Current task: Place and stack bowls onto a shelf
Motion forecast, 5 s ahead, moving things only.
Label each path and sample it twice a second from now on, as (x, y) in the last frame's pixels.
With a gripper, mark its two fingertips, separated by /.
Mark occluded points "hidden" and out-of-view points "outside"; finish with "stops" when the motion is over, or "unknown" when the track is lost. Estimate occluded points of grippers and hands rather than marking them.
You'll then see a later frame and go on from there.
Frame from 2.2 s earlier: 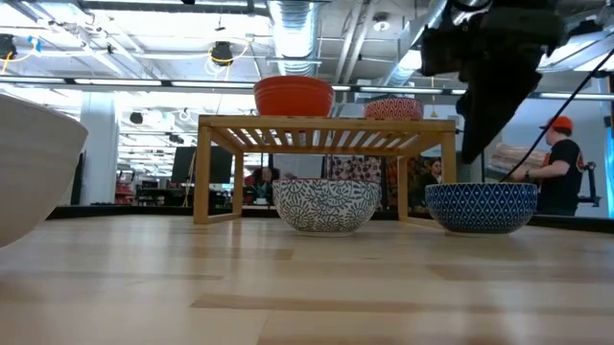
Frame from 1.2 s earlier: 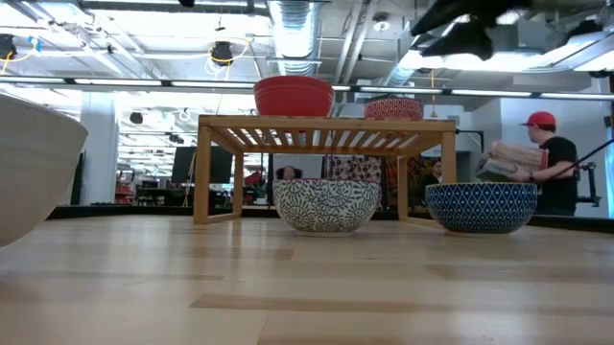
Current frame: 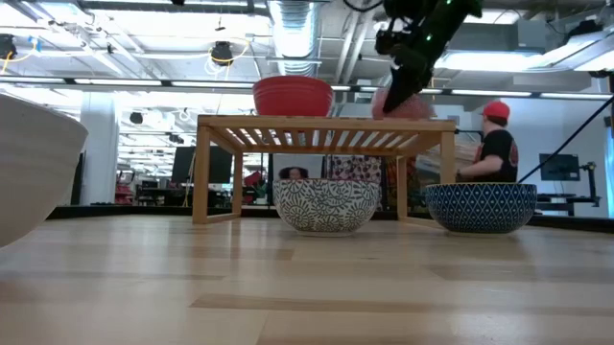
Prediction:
red and white patterned bowl: (402, 107) (387, 28) (427, 149) (424, 188) (413, 210) stops
blue patterned bowl: (481, 209) (481, 209) (481, 209) (481, 209) (481, 209) (481, 209) (481, 209) (481, 209) (480, 208) (477, 206) (451, 151)
robot's right gripper: (384, 109)/(384, 110) (373, 5)/(372, 8) (414, 149)/(412, 151) (408, 209)/(406, 208) (425, 215)/(407, 214) (443, 98)/(419, 116) (477, 105)/(479, 126) (468, 140)/(469, 152) (473, 195)/(472, 197) (466, 216)/(466, 215) (434, 151)/(434, 152)

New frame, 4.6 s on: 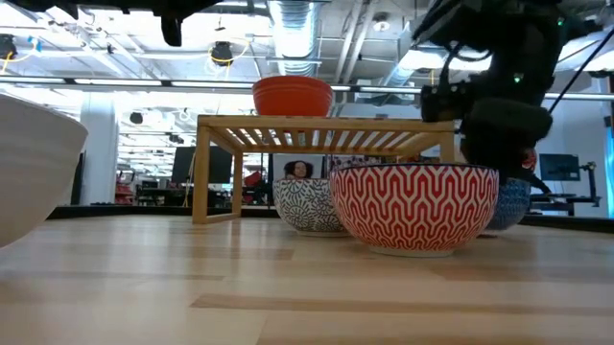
blue patterned bowl: (477, 205) (445, 138) (392, 32) (379, 71) (378, 99) (380, 107) stops
robot's right gripper: (463, 212)/(463, 211) (427, 133)/(427, 135) outside/(376, 0) (367, 59)/(368, 60) (375, 105)/(374, 105) (377, 110)/(377, 110) (375, 109)/(375, 110) (365, 105)/(365, 106) (361, 94)/(362, 95) (368, 52)/(372, 61) outside/(394, 9)

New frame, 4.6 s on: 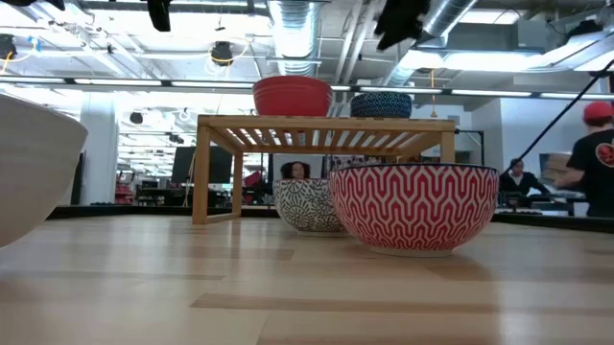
red and white patterned bowl: (414, 209) (414, 209) (414, 209) (414, 209) (414, 209) (414, 209) (414, 209) (416, 209) (433, 209) (453, 210) (464, 210)
black and white floral bowl: (326, 206) (326, 206) (326, 206) (326, 206) (326, 206) (327, 206) (329, 206) (338, 206) (350, 140) (366, 58) (379, 30)
robot's right gripper: (376, 33)/(378, 48) outside/(404, 14) outside/(411, 20) (411, 41)/(416, 76) (439, 130)/(450, 152) (359, 127)/(385, 148) (369, 193)/(398, 207) (370, 201)/(386, 208) (373, 128)/(375, 130) (385, 35)/(386, 38) (401, 57)/(402, 58)

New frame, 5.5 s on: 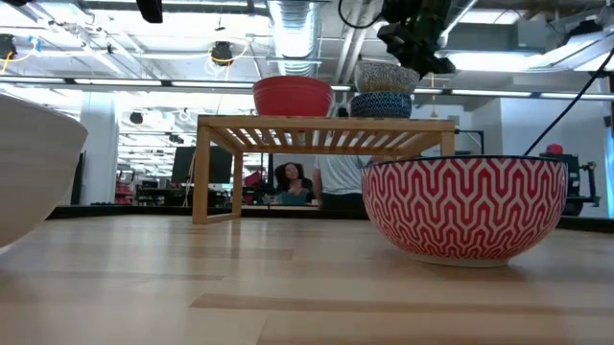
black and white floral bowl: (386, 81) (384, 81) (377, 95) stops
robot's right gripper: (402, 91)/(403, 92) (400, 92)/(401, 93) (391, 99)/(394, 101) (391, 98)/(395, 100) (388, 95)/(399, 101) (398, 64)/(407, 72) outside outside outside outside (536, 61)/(535, 87)

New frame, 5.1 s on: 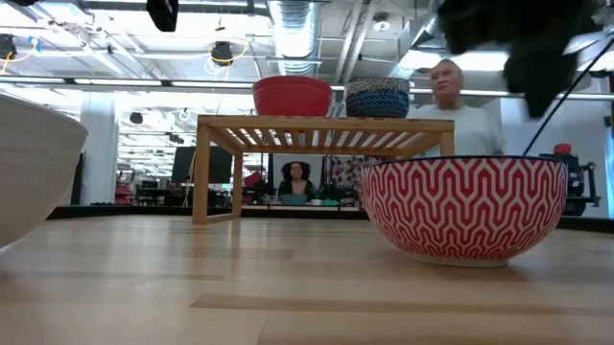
red and white patterned bowl: (464, 210) (464, 210) (465, 210) (468, 210) (474, 109) (472, 2) hidden hidden (434, 0) (399, 0) (390, 46)
robot's right gripper: (527, 97)/(530, 119) (483, 137)/(495, 155) (485, 165)/(501, 183) (487, 209)/(503, 221) (474, 144)/(475, 147) (461, 44)/(462, 48) outside outside (427, 1)/(428, 4) outside (400, 63)/(401, 64)

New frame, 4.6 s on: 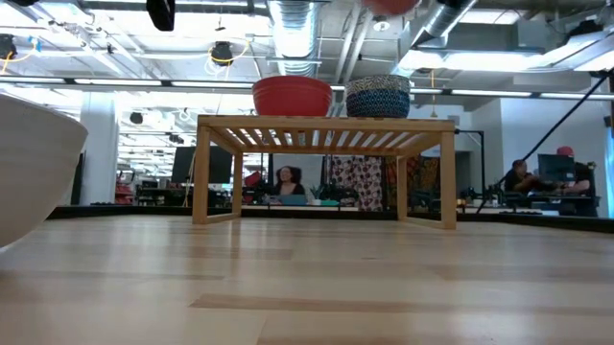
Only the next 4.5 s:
red and white patterned bowl: (390, 0) (390, 58) (384, 62) (380, 68) stops
robot's right gripper: (397, 9)/(398, 11) (405, 71)/(406, 72) (396, 76)/(398, 76) (395, 82)/(396, 82) stops

